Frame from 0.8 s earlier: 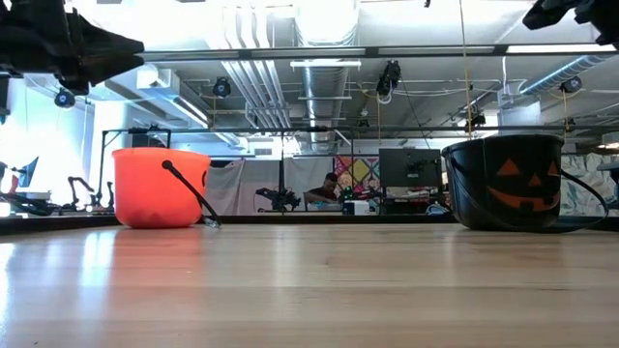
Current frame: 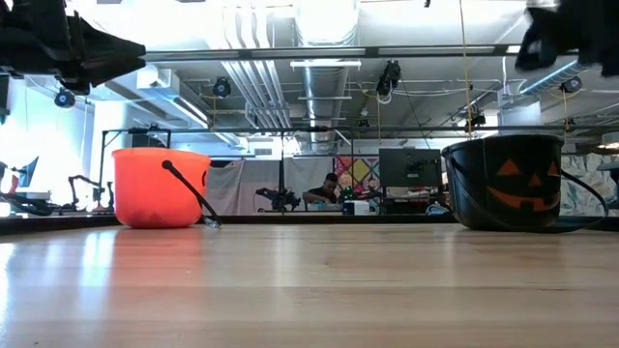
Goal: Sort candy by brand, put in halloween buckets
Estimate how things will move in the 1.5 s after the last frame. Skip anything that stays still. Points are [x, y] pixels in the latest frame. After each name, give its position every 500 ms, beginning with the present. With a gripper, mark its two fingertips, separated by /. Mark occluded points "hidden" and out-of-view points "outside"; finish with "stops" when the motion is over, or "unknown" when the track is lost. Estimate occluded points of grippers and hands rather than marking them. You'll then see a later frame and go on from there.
robot's right gripper: [552, 4]/[528, 14] [553, 85]/[527, 91] stops

